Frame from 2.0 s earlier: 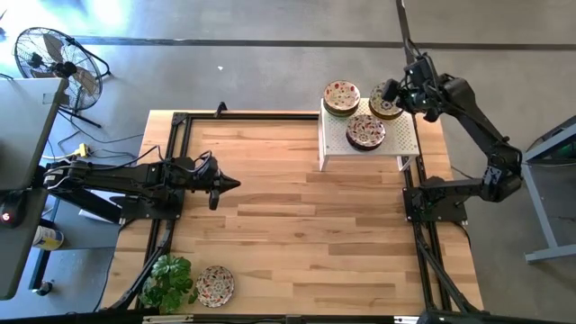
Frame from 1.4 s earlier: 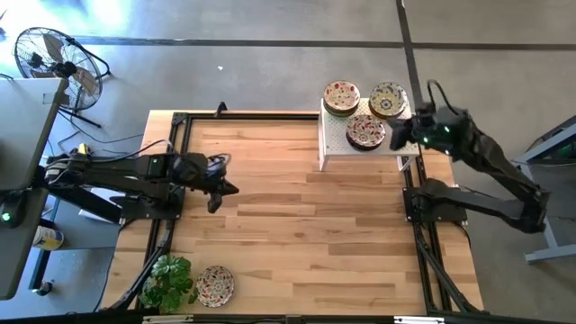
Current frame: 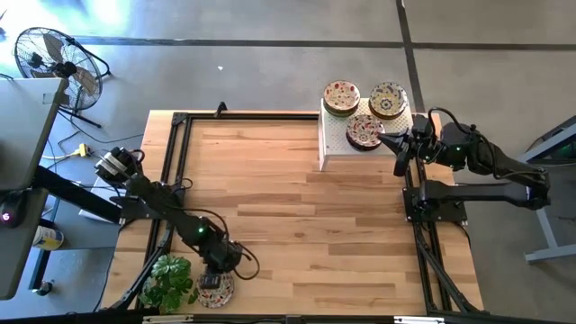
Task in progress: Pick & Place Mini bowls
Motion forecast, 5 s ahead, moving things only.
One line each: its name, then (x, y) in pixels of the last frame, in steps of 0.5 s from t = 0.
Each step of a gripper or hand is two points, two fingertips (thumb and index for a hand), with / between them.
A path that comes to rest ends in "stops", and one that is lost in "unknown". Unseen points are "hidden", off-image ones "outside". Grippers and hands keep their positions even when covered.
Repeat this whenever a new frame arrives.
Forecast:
floral patterned mini bowl: (215, 286) (239, 266) (298, 212) (315, 216) (311, 220) stops
robot's left gripper: (221, 270)/(220, 275) (239, 251)/(239, 251) (289, 203)/(289, 203) (305, 209)/(305, 209) (299, 212)/(300, 213) (300, 195)/(304, 202) (291, 199)/(291, 200) (267, 191)/(267, 192) (251, 188)/(251, 188) (249, 192)/(249, 192) (246, 200)/(246, 200)
robot's right gripper: (376, 137)/(376, 137) (376, 137)/(376, 137) (375, 139)/(375, 139) (375, 139)/(375, 139) (375, 139)/(375, 139) (376, 139)/(376, 139) (361, 142)/(361, 142) (338, 175)/(338, 175) (327, 223)/(331, 214) (323, 246)/(329, 228) (310, 246)/(311, 228)

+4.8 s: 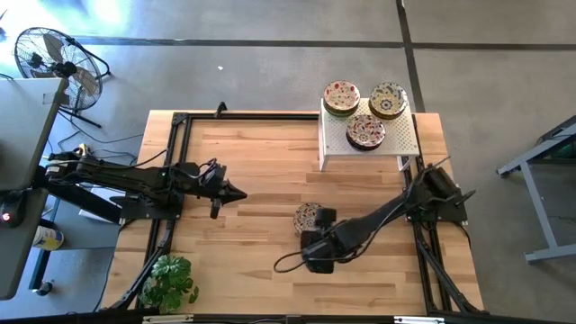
floral patterned mini bowl: (311, 220) (305, 220) (299, 220) (311, 183) hidden hidden hidden (364, 131) stops
robot's left gripper: (247, 196)/(247, 196) (243, 201)/(243, 201) (236, 195)/(236, 196) (230, 194)/(230, 194) (231, 189)/(231, 189) (231, 187)/(231, 187) (231, 185)/(231, 185) (231, 185)/(231, 185) (231, 185)/(231, 185) (231, 183)/(231, 183) (229, 179)/(229, 179)
robot's right gripper: (315, 248)/(317, 229) (306, 237)/(307, 228) (299, 240)/(299, 239) (293, 212)/(294, 212) (350, 146)/(351, 146) (364, 139)/(364, 139) (362, 142)/(362, 141) (357, 144)/(361, 135) (353, 141)/(357, 134) (345, 127)/(345, 126) (315, 119)/(315, 119)

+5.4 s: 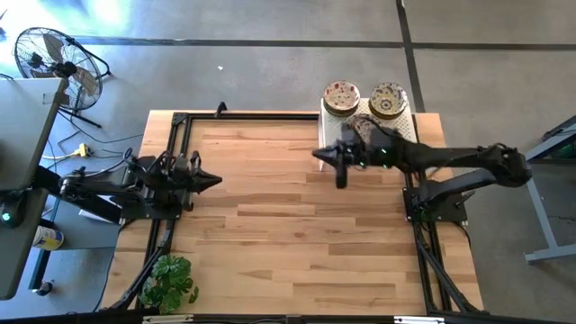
robot's left gripper: (222, 180)/(222, 180) (222, 182)/(222, 182) (223, 180)/(223, 180) (223, 182)/(223, 182) (226, 188)/(226, 188) (226, 184)/(226, 184) (228, 175)/(228, 176) (226, 163)/(226, 163) stops
robot's right gripper: (310, 152)/(310, 152) (342, 159)/(342, 159) (350, 161)/(350, 161) (349, 162)/(349, 162) (357, 169)/(357, 169) (365, 167)/(365, 167) (363, 167)/(363, 167) (363, 163)/(363, 163) stops

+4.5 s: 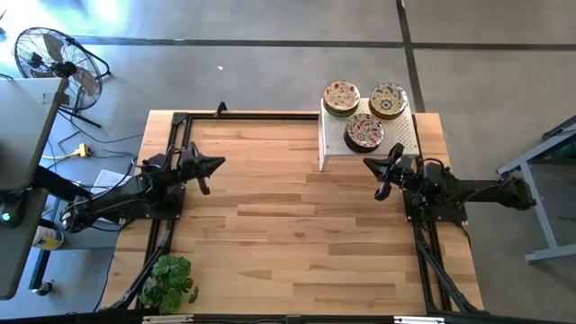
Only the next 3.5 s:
human hand: outside outside outside outside outside (0, 244)/(6, 232) (1, 212)/(17, 198) (1, 207)/(20, 193)

